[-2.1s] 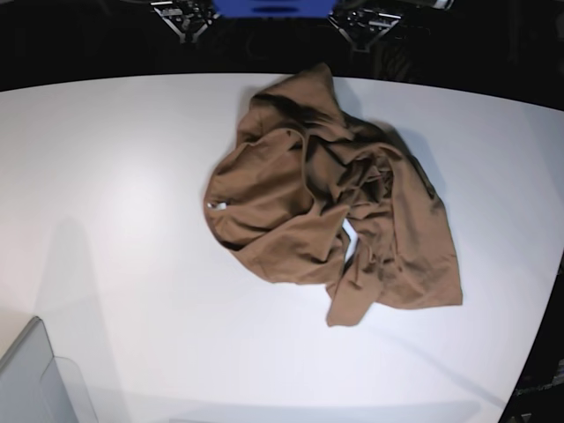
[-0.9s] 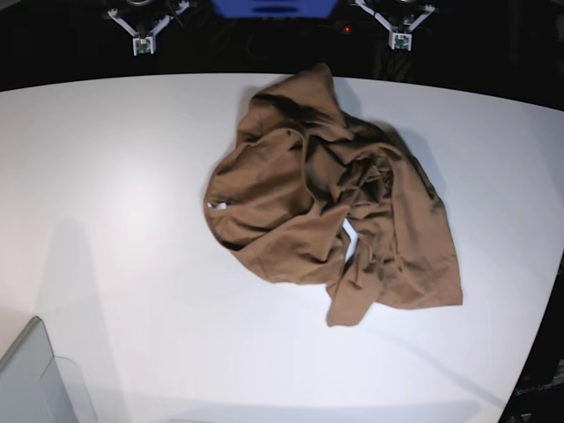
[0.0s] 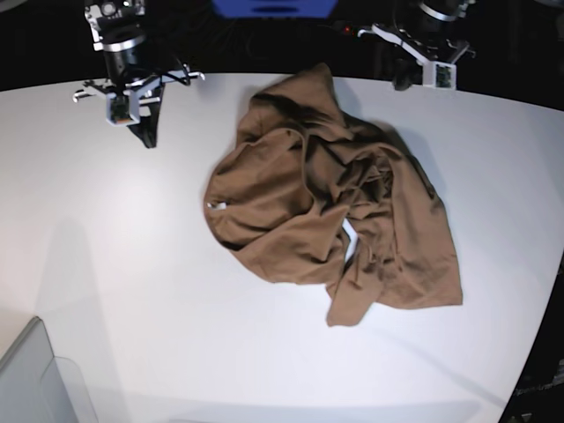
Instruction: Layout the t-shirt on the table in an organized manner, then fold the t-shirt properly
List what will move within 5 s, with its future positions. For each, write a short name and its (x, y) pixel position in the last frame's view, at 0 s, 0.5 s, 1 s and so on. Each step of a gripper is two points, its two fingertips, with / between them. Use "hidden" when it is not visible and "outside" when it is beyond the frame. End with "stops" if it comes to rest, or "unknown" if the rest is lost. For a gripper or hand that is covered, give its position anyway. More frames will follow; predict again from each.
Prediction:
brown t-shirt: (333, 201) (333, 201) (333, 201) (334, 201) (315, 207) (287, 216) (285, 217) (285, 217) (286, 218) (288, 221) (293, 219)
robot's left gripper: (395, 85)/(395, 85) (467, 125)/(443, 128) (471, 193)/(450, 200) (463, 208)/(445, 218) (468, 211)/(449, 220) (479, 241)/(461, 252) (478, 253)/(463, 266) (458, 269)/(439, 278) (479, 242)/(478, 243) (491, 190)/(491, 191) (497, 184)/(496, 185)
robot's right gripper: (154, 140)/(153, 140) (216, 179)/(193, 184) (255, 186)/(230, 193) (262, 231)/(239, 237) (251, 253)/(230, 258) (159, 257)/(139, 256) (157, 252)/(137, 251) (157, 249)/(137, 248) (145, 250)/(125, 249) (117, 259)/(99, 254) (114, 246)/(91, 242)

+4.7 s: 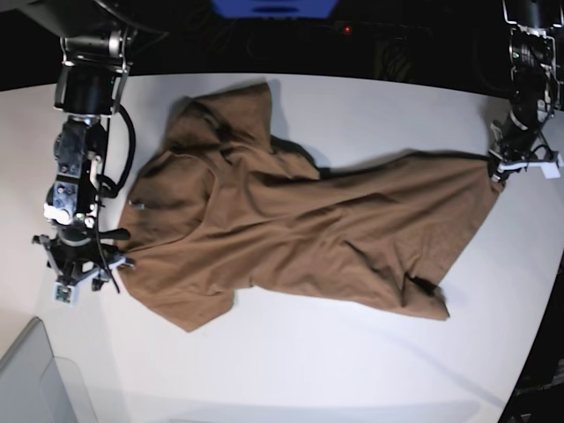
brown t-shirt: (293, 219) (293, 219) (294, 218) (297, 217) (297, 213) (291, 208) (286, 203) (283, 268) (284, 352) (256, 351) (280, 305)
robot's left gripper: (495, 180)/(494, 181) (497, 185)/(497, 186) (498, 186)/(497, 187) (499, 186)/(499, 187) (510, 206)/(509, 207) (494, 170)/(494, 171) (490, 151)/(489, 152) (493, 214)/(492, 215) (485, 406)/(484, 407) (480, 412)/(480, 413) (473, 232)/(472, 232)
robot's right gripper: (100, 282)/(80, 276) (146, 175)/(122, 179) (188, 126)/(165, 132) (193, 131)/(187, 133) (114, 176)/(112, 177) (124, 121)/(122, 122) (116, 131)/(113, 131) (103, 225)/(101, 226) outside (71, 321)/(69, 321) (139, 208)/(137, 208)

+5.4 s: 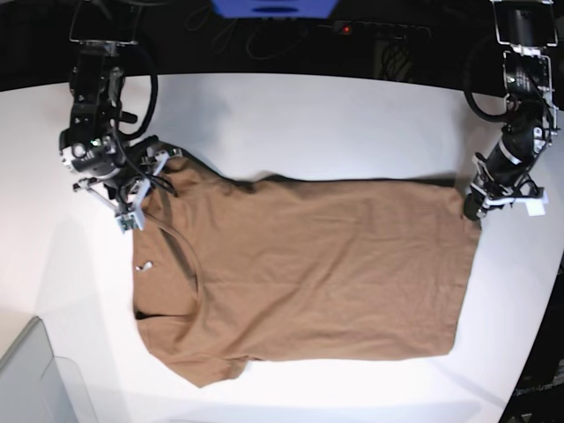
brown t-shirt: (300, 269) (300, 269) (299, 260) (303, 259) (315, 291) (290, 287) (288, 267) stops
robot's left gripper: (471, 219)/(471, 220) (470, 219)/(469, 220) (487, 189)/(486, 190) (535, 281)/(534, 281) outside outside (476, 351)/(476, 352) (479, 360)/(454, 382) (510, 233)/(485, 255) (472, 210)/(440, 222) (463, 219)/(461, 219)
robot's right gripper: (148, 188)/(146, 188) (148, 188)/(146, 189) (135, 182)/(133, 183) (110, 252)/(108, 252) (58, 368)/(56, 368) (56, 376)/(54, 375) (144, 362)/(142, 362) (141, 356)/(121, 347) (125, 263)/(104, 258) (126, 233)/(106, 227) (125, 234)/(105, 229)

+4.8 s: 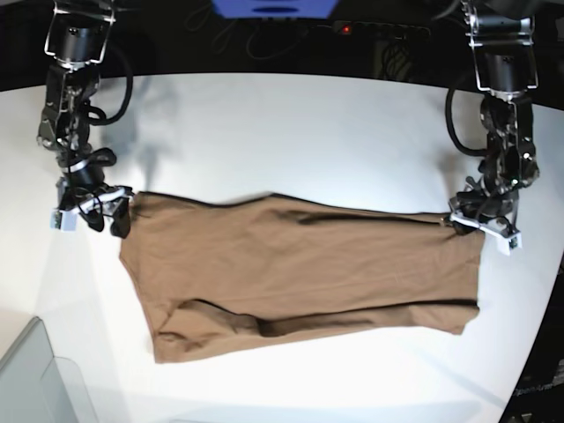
brown t-shirt: (291, 271) (292, 267) (293, 264) (295, 263) (293, 273) (283, 305) (264, 357) (254, 416) (256, 398) (259, 305) (268, 274)
robot's left gripper: (471, 218)/(453, 225) (460, 209)/(458, 209) (466, 209)/(465, 210) (464, 203)/(462, 204) (465, 205)/(463, 206) (494, 317)/(493, 318) outside outside outside (444, 269)/(443, 270) (452, 212)/(451, 213)
robot's right gripper: (125, 234)/(105, 228) (125, 235)/(104, 230) (132, 224)/(112, 218) (177, 202)/(155, 201) (143, 228)/(142, 228) (122, 337)/(121, 337) outside outside (81, 393)/(80, 393) (128, 255)/(127, 255) (142, 182)/(141, 182)

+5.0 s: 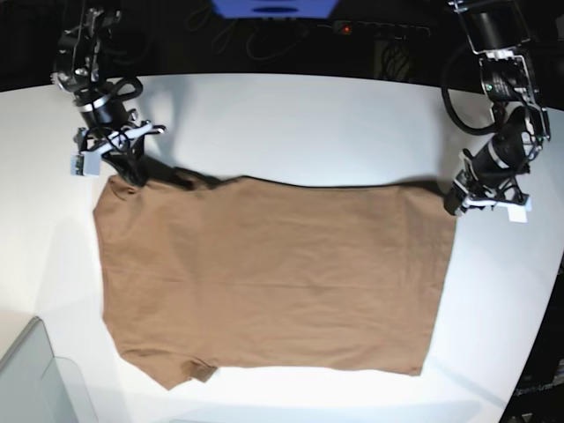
brown t-shirt: (268, 274) (268, 273) (268, 272) (268, 272) (261, 266) (247, 258) (248, 259) (249, 261) (250, 263) (251, 266) (264, 271)
robot's left gripper: (452, 212)/(451, 213) (456, 183)/(445, 196) (457, 179)/(446, 192) (456, 178)/(445, 192) (476, 181)/(467, 196) (483, 186)/(479, 194) (352, 224)/(352, 224) (372, 191)/(372, 191) (382, 197)/(382, 197) (388, 195)/(388, 195) (389, 193)/(388, 193)
robot's right gripper: (142, 182)/(141, 182) (142, 172)/(116, 172) (127, 151)/(106, 146) (158, 167)/(135, 164) (114, 178)/(113, 178) (118, 160)/(117, 160) (108, 161)/(107, 161) (95, 164)/(78, 159) (121, 163)/(100, 158) (95, 194)/(94, 194) (164, 267)/(161, 267)

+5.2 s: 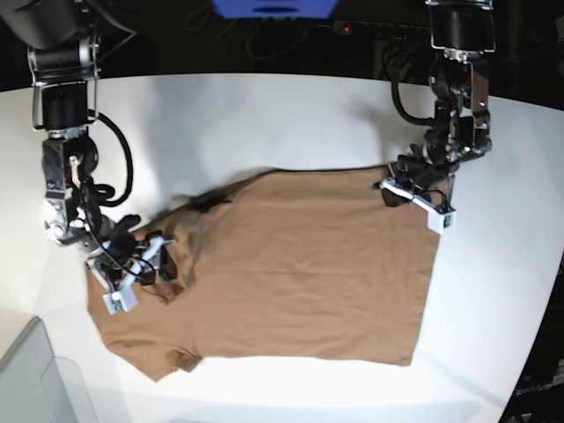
brown t-shirt: (269, 273) (269, 273) (269, 273) (269, 273) (267, 271) (260, 259) (253, 247) (256, 243) (260, 241) (264, 239) (266, 240)
robot's left gripper: (389, 193)/(389, 193) (389, 192)/(389, 193) (389, 193)/(389, 193) (389, 192)/(389, 192) (389, 192)/(389, 192) (389, 192)/(388, 192) (390, 182)/(389, 182) (404, 174)/(397, 176) (412, 178)/(394, 181) (428, 169)/(412, 173) (431, 176)/(415, 182)
robot's right gripper: (174, 273)/(156, 277) (170, 271)/(148, 273) (169, 262)/(148, 262) (180, 263)/(174, 263) (168, 268)/(167, 268) (132, 194)/(132, 194) (125, 152)/(125, 152) (136, 129)/(111, 120) (138, 134)/(113, 125) (138, 166)/(114, 157) (143, 126)/(119, 118)

